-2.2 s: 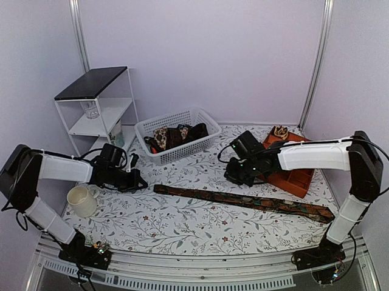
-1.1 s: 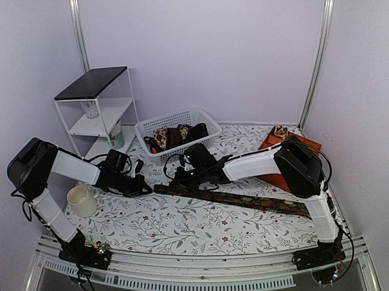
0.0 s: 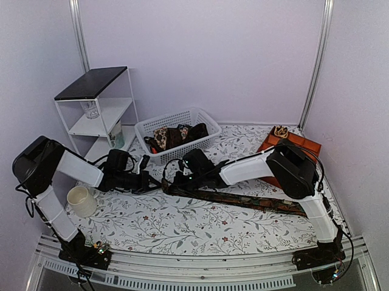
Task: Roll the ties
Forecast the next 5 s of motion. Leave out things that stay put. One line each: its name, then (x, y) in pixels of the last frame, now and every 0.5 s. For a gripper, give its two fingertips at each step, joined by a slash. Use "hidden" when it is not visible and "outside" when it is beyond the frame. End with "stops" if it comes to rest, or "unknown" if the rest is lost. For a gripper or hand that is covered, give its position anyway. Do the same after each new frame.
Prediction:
robot's left gripper: (161, 186)/(161, 186) (166, 186)/(166, 186) (168, 186)/(169, 186) (173, 188)/(173, 188) (174, 189)/(174, 189) (174, 190)/(174, 190) (170, 188)/(170, 188) (171, 189)/(171, 189) (171, 187)/(171, 187) (175, 188)/(175, 188) (176, 191)/(176, 191)
robot's right gripper: (169, 190)/(169, 190) (170, 189)/(170, 189) (178, 187)/(180, 188) (176, 179)/(182, 182) (174, 179)/(180, 182) (175, 183)/(181, 186) (175, 186)/(183, 190) (176, 187)/(179, 188) (181, 191)/(182, 192) (183, 190)/(184, 190) (185, 192)/(187, 193)

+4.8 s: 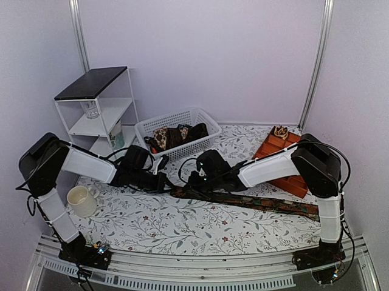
robot's right gripper: (183, 190)/(184, 190) (188, 192)/(190, 194) (190, 191)/(193, 192) (189, 190)/(191, 190) (190, 192)/(192, 193) (189, 191)/(192, 192) (189, 183)/(193, 185) (186, 188)/(190, 189) stops

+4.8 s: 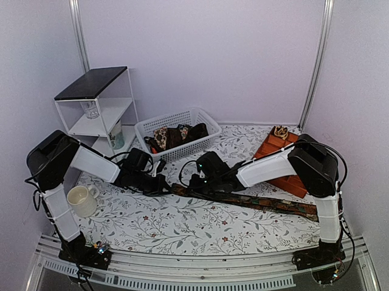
robot's left gripper: (172, 191)/(172, 191) (175, 191)/(175, 191) (177, 189)/(177, 189) (183, 186)/(183, 186) (188, 186)/(188, 186) (194, 188)/(194, 188) (198, 193)/(198, 193) (199, 193)/(199, 193) (197, 187)/(197, 187) (196, 188)/(196, 188) (183, 187)/(183, 187)
robot's right gripper: (187, 191)/(189, 192) (187, 190)/(190, 191) (189, 190)/(191, 191) (192, 190)/(194, 191) (197, 191)/(199, 191) (203, 181)/(210, 185) (203, 182)/(209, 186) (202, 188)/(208, 190) (204, 190)/(208, 192) stops

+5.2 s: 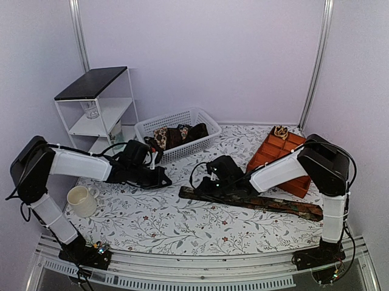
dark patterned tie: (253, 202) (250, 204) (251, 204) (252, 204) (255, 204) (257, 204) (258, 205) (259, 205) (263, 205) (265, 205) (267, 205)
robot's left gripper: (171, 183)/(171, 183) (167, 199)/(167, 199) (174, 198)/(174, 198) (176, 197)/(176, 197) (180, 195)/(180, 195) (178, 199)/(178, 199) (183, 201)/(183, 201) (186, 200)/(186, 200) (193, 196)/(193, 196) (199, 197)/(199, 197) (206, 196)/(206, 196)
robot's right gripper: (195, 193)/(197, 194) (188, 197)/(191, 197) (189, 197)/(193, 197) (192, 196)/(196, 197) (196, 197)/(200, 198) (197, 198)/(201, 199) (198, 198)/(203, 199) (200, 199)/(204, 200) (207, 199)/(209, 199) (212, 198)/(214, 199) (220, 188)/(227, 192)

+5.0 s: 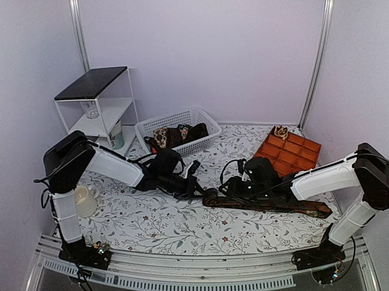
dark patterned tie: (267, 205) (268, 205) (265, 205) (250, 206) (251, 206) (252, 206) (253, 206) (253, 206) (256, 206) (260, 206) (263, 207)
robot's left gripper: (206, 196)/(206, 196) (214, 198)/(214, 198) (211, 198)/(211, 198) (182, 201)/(182, 201) (181, 208)/(181, 208) (189, 204)/(189, 204) (191, 200)/(191, 200) (188, 205)/(188, 205) (199, 198)/(199, 198) (205, 199)/(205, 199) (211, 198)/(211, 198)
robot's right gripper: (220, 188)/(227, 192) (221, 191)/(228, 194) (216, 198)/(220, 200) (197, 201)/(202, 204) (200, 204)/(204, 206) (203, 204)/(208, 206) (206, 204)/(210, 205) (206, 204)/(210, 205) (210, 204)/(213, 205) (216, 204)/(219, 205) (226, 202)/(230, 204)

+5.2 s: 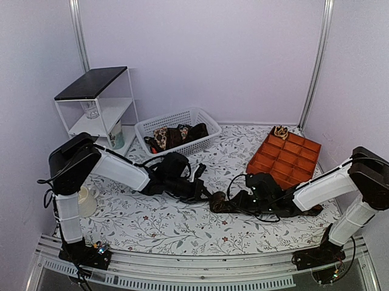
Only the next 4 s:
dark patterned tie: (264, 207) (269, 208) (271, 208) (270, 208) (261, 206) (236, 205) (232, 206) (232, 205) (235, 204)
robot's left gripper: (212, 199)/(212, 199) (219, 200)/(219, 200) (226, 200)/(226, 200) (229, 203)/(230, 202) (214, 199)/(216, 199) (167, 208)/(168, 208) (176, 210)/(176, 210) (178, 209)/(178, 209) (186, 200)/(186, 200)
robot's right gripper: (229, 202)/(234, 204) (236, 196)/(243, 200) (238, 195)/(247, 201) (237, 203)/(243, 206) (227, 205)/(231, 206) (193, 204)/(198, 206) (192, 206)/(198, 207) (194, 204)/(199, 205) (199, 202)/(204, 203)

